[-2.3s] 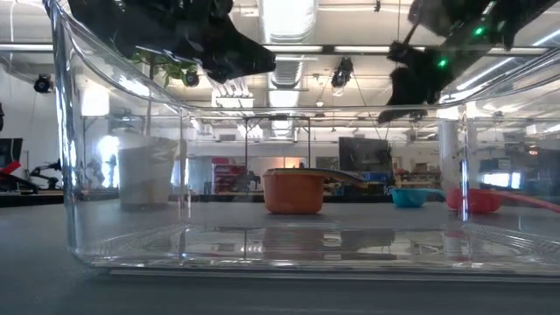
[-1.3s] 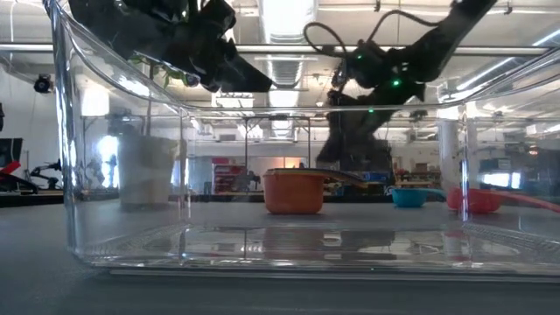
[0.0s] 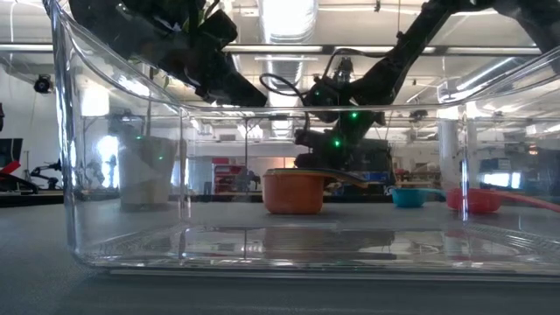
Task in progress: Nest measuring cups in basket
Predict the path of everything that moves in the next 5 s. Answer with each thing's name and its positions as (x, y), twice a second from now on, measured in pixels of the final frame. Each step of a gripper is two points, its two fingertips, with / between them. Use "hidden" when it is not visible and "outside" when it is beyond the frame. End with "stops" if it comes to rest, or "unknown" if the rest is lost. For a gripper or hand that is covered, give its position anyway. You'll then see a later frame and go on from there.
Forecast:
yellow measuring cup: hidden (287, 185) (295, 135) (303, 172) (304, 176) stops
teal measuring cup: (414, 197) (414, 197) (414, 197) (414, 197) (414, 197) (414, 197) (414, 196) (415, 196) (395, 174) (360, 142) (321, 136)
robot's left gripper: (266, 104)/(267, 100) (266, 104)/(267, 100) (264, 92)/(266, 87) (264, 83)/(269, 77) (260, 94)/(264, 87) (257, 101)/(261, 93) (257, 100)/(261, 93) (257, 100)/(261, 93) (257, 100)/(261, 93) (254, 106)/(258, 100) (243, 91)/(246, 84)
robot's right gripper: (301, 204)/(310, 199) (303, 201)/(307, 199) (316, 156)/(318, 157) (331, 150)/(331, 150) (348, 141)/(348, 141) (389, 166)/(392, 165) (413, 194)/(424, 190) (411, 209)/(420, 206) (403, 191)/(403, 191) (348, 139)/(348, 139) (311, 141)/(311, 141)

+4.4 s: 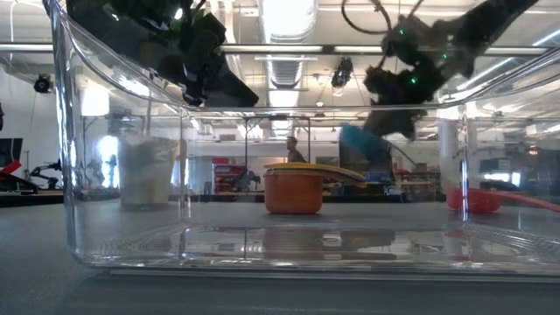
teal measuring cup: (368, 144) (329, 137) (312, 143) (311, 157) (309, 171) stops
red measuring cup: (485, 200) (485, 200) (485, 200) (485, 200) (485, 200) (485, 200) (485, 200) (454, 173) (383, 117) (320, 102) (311, 150)
robot's left gripper: (254, 105)/(258, 99) (247, 92)/(250, 85) (232, 96)/(234, 89) (232, 94)/(234, 87) (232, 94)/(234, 86) (232, 94)/(235, 85) (230, 97)/(233, 87) (230, 97)/(233, 87) (230, 96)/(233, 85) (236, 76)/(237, 63) (234, 81)/(236, 68)
robot's right gripper: (358, 149)/(358, 149) (318, 134)/(318, 134) (292, 157)/(292, 157) (303, 161)/(305, 165) (391, 149)/(393, 153) (449, 186)/(452, 188) (466, 204)/(469, 205) (457, 199)/(457, 199) (375, 125)/(375, 126) (304, 122)/(304, 122) (294, 147)/(294, 148)

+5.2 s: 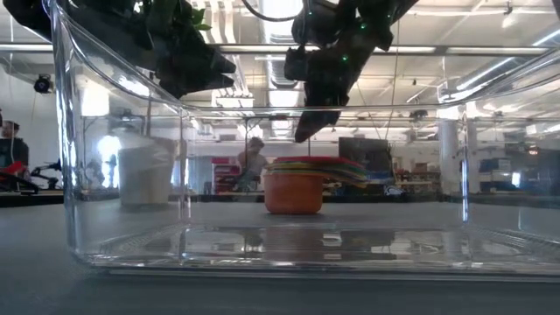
blue measuring cup: hidden hidden hidden hidden hidden hidden hidden hidden (502, 93) (372, 88) (333, 110)
robot's left gripper: (234, 81)/(236, 69) (233, 85)/(234, 74) (233, 85)/(234, 73) (237, 110)/(239, 100) (240, 106)/(241, 94) (238, 101)/(237, 88) (234, 92)/(231, 76) (233, 90)/(229, 74) (236, 82)/(232, 65) stops
robot's right gripper: (298, 148)/(298, 150) (383, 119)/(379, 124) outside outside outside outside outside outside outside (394, 119)/(391, 118) (341, 155)/(341, 157)

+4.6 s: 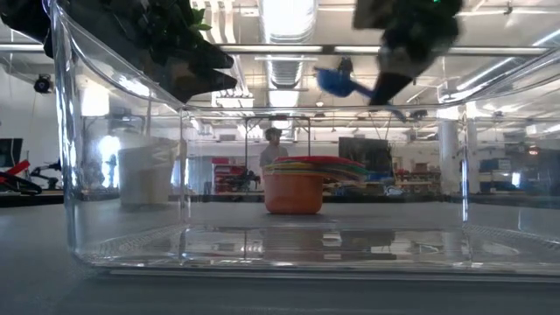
orange measuring cup: (301, 191) (301, 191) (301, 191) (301, 191) (301, 191) (301, 191) (301, 191) (301, 191) (302, 191) (307, 191) (317, 191)
green measuring cup: (303, 186) (303, 186) (303, 186) (303, 186) (303, 186) (303, 186) (303, 186) (303, 186) (304, 186) (308, 186) (317, 186)
purple measuring cup: (304, 183) (304, 183) (304, 183) (304, 183) (304, 183) (304, 183) (304, 183) (304, 183) (304, 183) (309, 183) (318, 182)
yellow measuring cup: (304, 179) (304, 179) (304, 179) (304, 179) (304, 179) (304, 179) (304, 179) (304, 179) (306, 179) (312, 178) (322, 177)
teal measuring cup: (309, 174) (309, 174) (309, 174) (309, 174) (309, 174) (309, 174) (309, 174) (309, 174) (310, 174) (314, 173) (322, 172)
blue measuring cup: (346, 87) (330, 116) (314, 146) (304, 164) (304, 164) (304, 164) (304, 164) (304, 164) (306, 164) (314, 164) (326, 163)
robot's left gripper: (237, 81)/(233, 63) (236, 81)/(233, 64) (235, 82)/(232, 64) (239, 78)/(235, 60) (285, 91)/(289, 84) (304, 118)/(305, 117) (307, 145)/(307, 145) (309, 107)/(309, 107) (304, 160)/(304, 160) (290, 188)/(290, 188) (301, 176)/(301, 176)
robot's right gripper: (375, 122)/(373, 122) (342, 166)/(343, 166) (324, 152)/(326, 154) (345, 156)/(344, 156) (362, 133)/(357, 136) (365, 150)/(365, 150) (344, 154)/(344, 154) (342, 127)/(342, 127) (341, 178)/(341, 178) stops

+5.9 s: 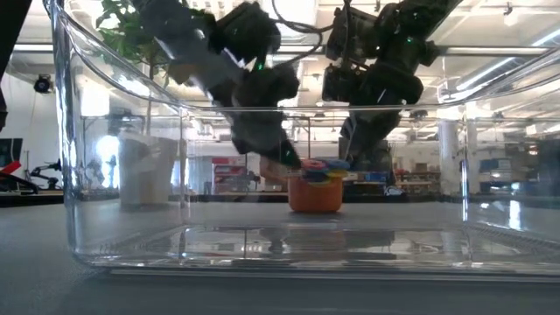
red measuring cup: (314, 168) (315, 169) (316, 169) (319, 169) (324, 170) (328, 171) stops
robot's left gripper: (300, 168)/(300, 168) (298, 158)/(298, 158) (296, 185)/(296, 185) (318, 189)/(318, 189) (328, 179)/(328, 179) (347, 156)/(347, 156) (312, 64)/(312, 64) (268, 58)/(268, 58) (263, 64)/(263, 64) stops
robot's right gripper: (345, 180)/(345, 180) (346, 173)/(346, 173) (353, 181)/(353, 181) (340, 185)/(340, 185) (359, 183)/(359, 183) (372, 121)/(372, 121) (363, 123)/(363, 130) (338, 140)/(346, 145) (331, 177)/(347, 178) (335, 188)/(353, 184) (345, 180)/(363, 178)

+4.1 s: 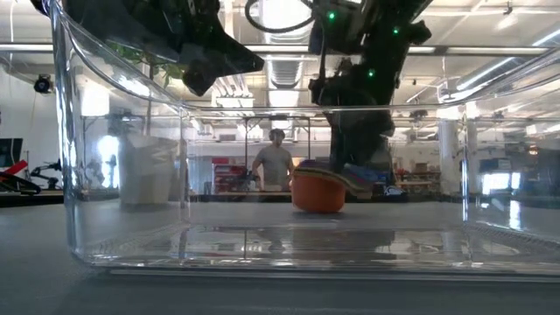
orange measuring cup: (323, 192) (321, 192) (320, 192) (320, 192) (321, 191) (322, 191) (322, 184) (332, 140) (331, 71) (318, 0) (301, 104)
green measuring cup: (325, 187) (323, 187) (322, 187) (323, 187) (324, 187) (324, 187) (324, 179) (332, 135) hidden hidden hidden
purple measuring cup: (326, 184) (325, 184) (324, 184) (325, 184) (325, 183) (326, 183) (325, 175) (332, 130) hidden hidden hidden
yellow measuring cup: (328, 180) (327, 180) (326, 180) (327, 180) (328, 180) (328, 180) (327, 171) (332, 125) hidden hidden hidden
teal measuring cup: (330, 177) (329, 177) (328, 177) (329, 177) (329, 176) (330, 176) (328, 167) (332, 121) hidden hidden hidden
red measuring cup: (331, 172) (330, 172) (330, 172) (332, 172) (332, 172) (332, 172) (329, 162) (331, 115) hidden hidden hidden
blue measuring cup: (333, 169) (333, 169) (333, 168) (334, 169) (334, 168) (334, 167) (331, 157) (330, 110) hidden hidden hidden
robot's left gripper: (263, 64)/(263, 64) (263, 65)/(263, 65) (262, 67)/(262, 67) (261, 68)/(261, 68) (261, 68)/(261, 68) (260, 66)/(260, 66) (262, 71)/(262, 71) (263, 67)/(263, 67) (262, 61)/(262, 61) (247, 42)/(247, 42) (244, 41)/(244, 41)
robot's right gripper: (332, 184)/(348, 183) (335, 178)/(353, 176) (347, 185)/(366, 182) (345, 192)/(364, 192) (336, 203)/(359, 200) (333, 223)/(355, 217) (342, 213)/(349, 211) (361, 161)/(363, 162) (370, 102)/(370, 104) outside (389, 63)/(386, 74)

